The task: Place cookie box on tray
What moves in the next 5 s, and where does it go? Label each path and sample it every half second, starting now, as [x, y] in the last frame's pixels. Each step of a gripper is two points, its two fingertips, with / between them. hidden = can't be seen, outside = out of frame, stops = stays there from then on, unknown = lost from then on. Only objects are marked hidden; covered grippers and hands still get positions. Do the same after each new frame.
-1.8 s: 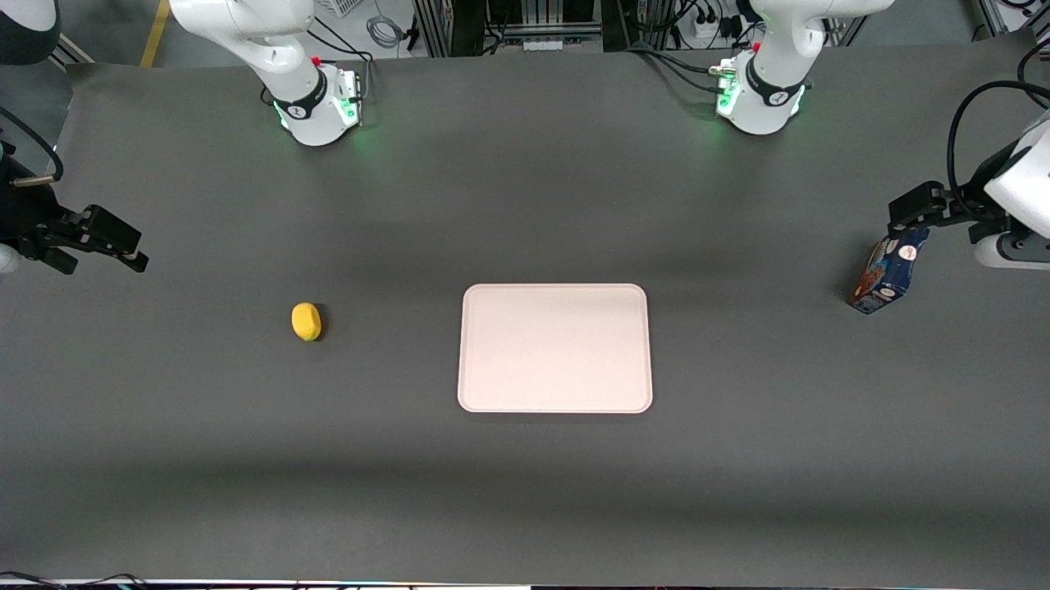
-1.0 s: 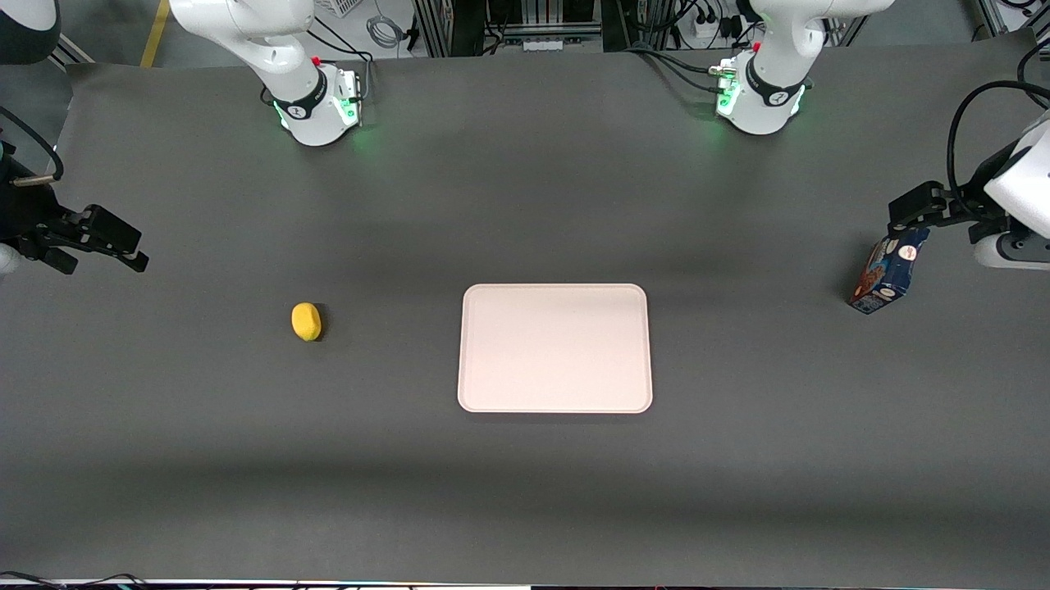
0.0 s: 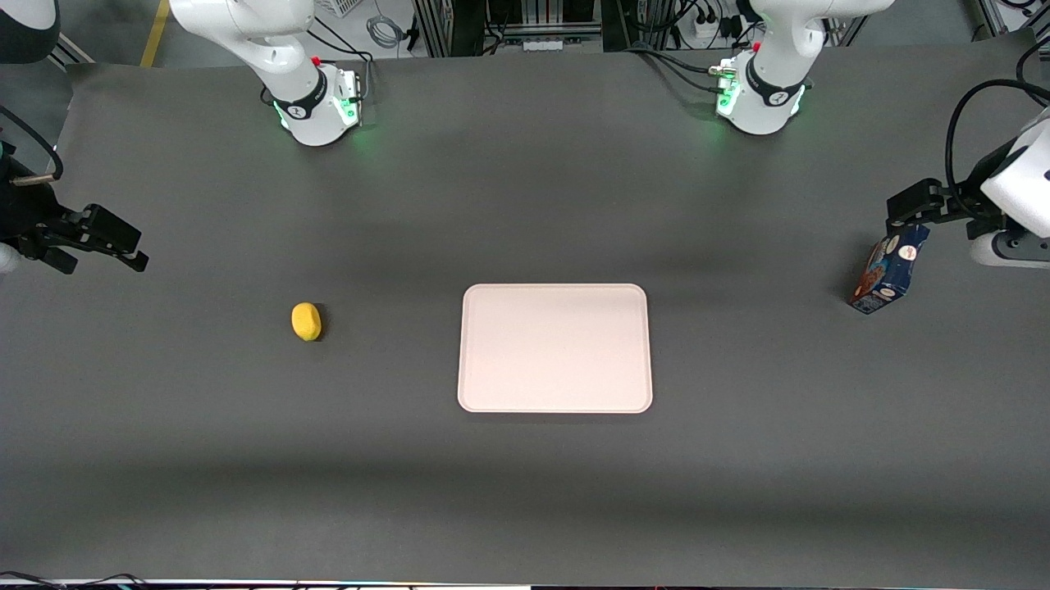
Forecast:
right gripper: [889, 202]/[891, 228] [886, 195]/[889, 223] [928, 182]/[933, 208] [921, 183]/[958, 210] [915, 190]/[977, 217] [910, 213]/[970, 242] [901, 224]/[957, 257] [888, 232]/[939, 262] [880, 237]/[929, 266] [876, 242]/[925, 272] [874, 247]/[922, 277]

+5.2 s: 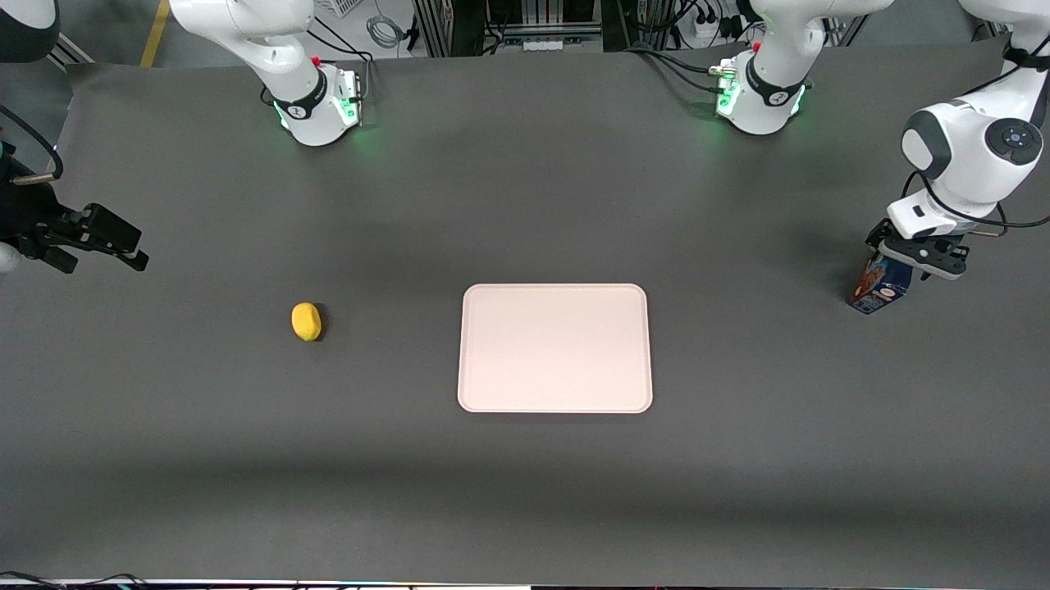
blue cookie box: [889, 267] [891, 270] [897, 277] [914, 277] [963, 262] [977, 257] [859, 258] [697, 238] [620, 259] [612, 302] [630, 329]
right gripper: [873, 249]/[920, 279] [881, 256]/[907, 274] [888, 257]/[912, 272] [912, 252]/[937, 268] [972, 231]/[989, 251] [990, 222]/[1004, 243] [859, 226]/[877, 243] [687, 223]/[713, 229] [607, 255]/[635, 257] [601, 308]/[627, 310] [620, 345]/[646, 345]

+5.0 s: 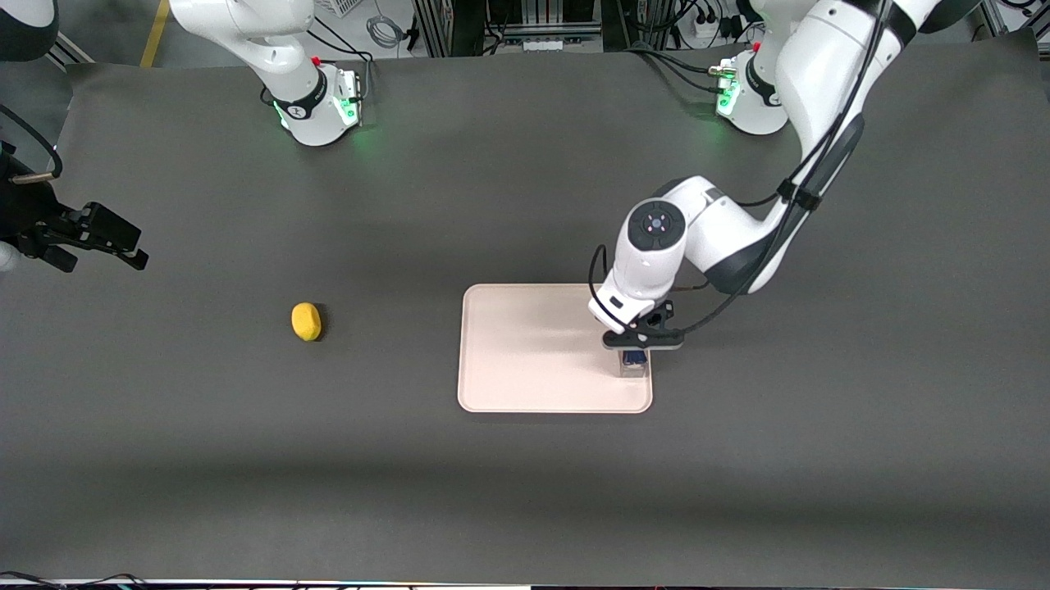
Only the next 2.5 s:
right gripper: [620, 346]/[646, 346] [619, 352]/[645, 352] [614, 351]/[655, 352] [646, 322]/[687, 331] [798, 209]/[809, 237] [899, 177]/[902, 208]

